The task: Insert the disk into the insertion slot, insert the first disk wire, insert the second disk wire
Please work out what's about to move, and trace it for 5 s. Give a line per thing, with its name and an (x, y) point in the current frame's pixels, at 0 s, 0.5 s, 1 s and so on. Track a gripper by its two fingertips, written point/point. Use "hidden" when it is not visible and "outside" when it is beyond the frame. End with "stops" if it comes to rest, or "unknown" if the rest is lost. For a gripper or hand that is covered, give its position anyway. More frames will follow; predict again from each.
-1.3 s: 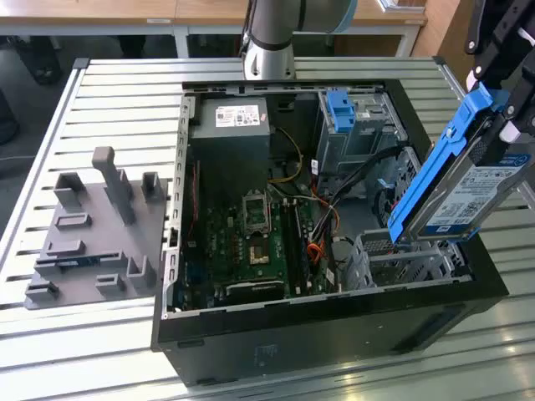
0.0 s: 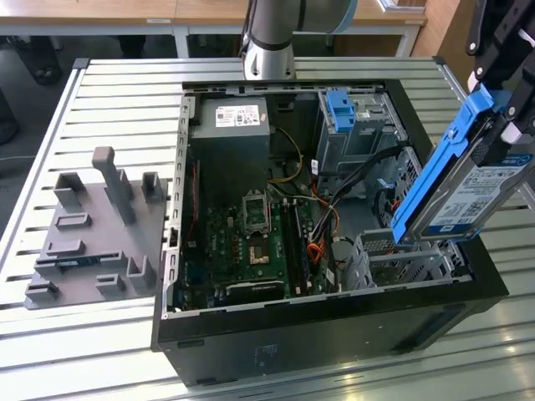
hard disk in blue caddy: (470, 178) (465, 180) (460, 181) (455, 183) (451, 184) (447, 185) (443, 186) (439, 188) (436, 190) (433, 193) (431, 194)
gripper: (463, 123)/(481, 146) (461, 126)/(479, 149) (451, 132)/(469, 155) (446, 135)/(463, 157) (443, 137)/(459, 160) (439, 139)/(455, 162) (434, 141)/(449, 163) (428, 142)/(444, 164) (425, 147)/(440, 168) (421, 151)/(436, 172) (418, 151)/(433, 172)

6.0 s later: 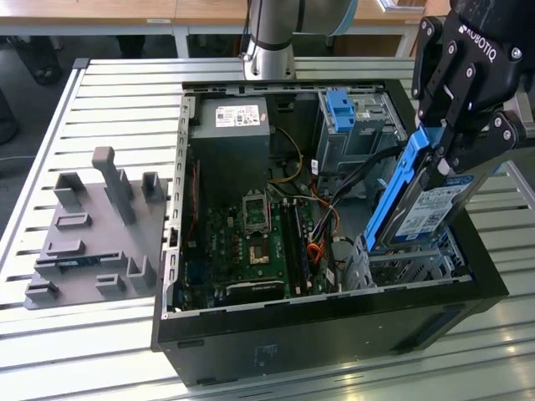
hard disk in blue caddy: (429, 196) (427, 198) (426, 200) (425, 203) (424, 204) (422, 206) (421, 207) (421, 208) stops
gripper: (416, 155)/(430, 176) (415, 158)/(429, 178) (414, 160)/(428, 181) (413, 162)/(427, 183) (412, 165)/(425, 185) (411, 167)/(424, 188) (410, 168)/(424, 189) (410, 169)/(424, 189) stops

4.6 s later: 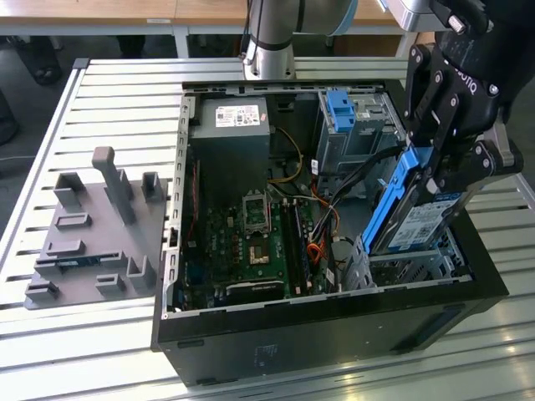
hard disk in blue caddy: (420, 211) (419, 212) (418, 213) (417, 215) (416, 216) (415, 218) (415, 219) (413, 220) (412, 222) stops
gripper: (409, 172)/(422, 192) (408, 173)/(422, 193) (407, 175)/(421, 195) (407, 176)/(420, 196) (406, 178)/(419, 198) (405, 179)/(419, 199) (405, 181)/(418, 201) (404, 183)/(417, 203) (403, 184)/(416, 204) stops

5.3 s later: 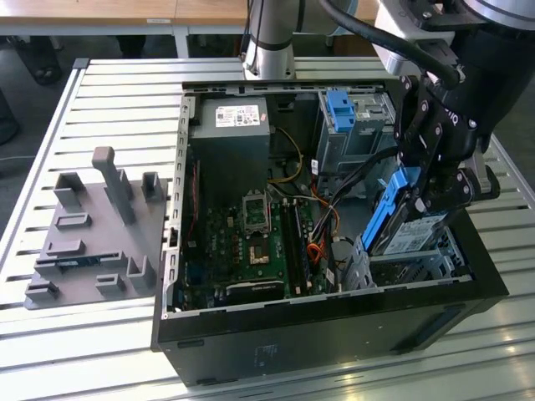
hard disk in blue caddy: (410, 225) (409, 226) (408, 228) (408, 229) (407, 230) (406, 231) (405, 232) (404, 234) (403, 235) stops
gripper: (402, 189)/(414, 208) (401, 190)/(414, 210) (401, 192)/(413, 211) (400, 193)/(412, 212) (399, 194)/(412, 214) (399, 196)/(411, 215) (398, 197)/(410, 217) (397, 199)/(409, 219) (396, 201)/(408, 221) (396, 203)/(407, 223) (395, 206)/(406, 225)

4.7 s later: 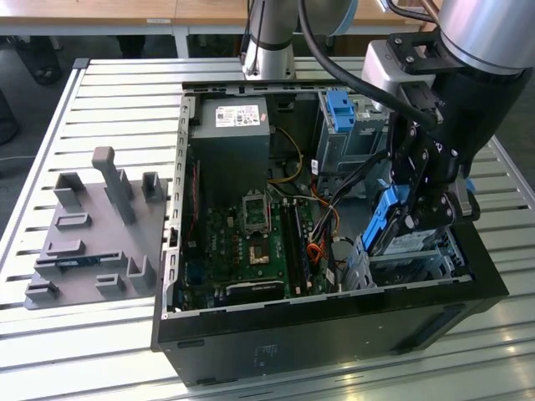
hard disk in blue caddy: (402, 238) (401, 240) (400, 242) (397, 247) (393, 252) (390, 258) (387, 263) (385, 266) stops
gripper: (395, 204)/(407, 223) (394, 207)/(406, 226) (393, 209)/(405, 228) (392, 211)/(404, 230) (390, 210)/(405, 234) (390, 210)/(405, 235) (391, 215)/(402, 233) (394, 224)/(397, 228) (395, 228)/(395, 228) stops

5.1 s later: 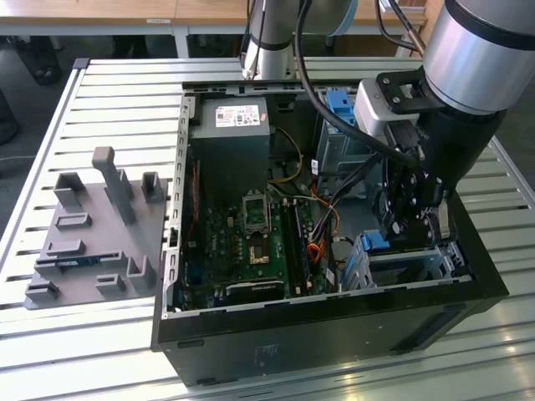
gripper: (394, 229)/(395, 229) (398, 228)/(398, 228) (404, 227)/(404, 227) (408, 225)/(408, 226) (410, 223)/(410, 224) (411, 220)/(412, 221) (418, 215)/(418, 216) (419, 210)/(419, 211) (418, 208)/(418, 208) (418, 204)/(419, 204) (419, 199)/(420, 200)

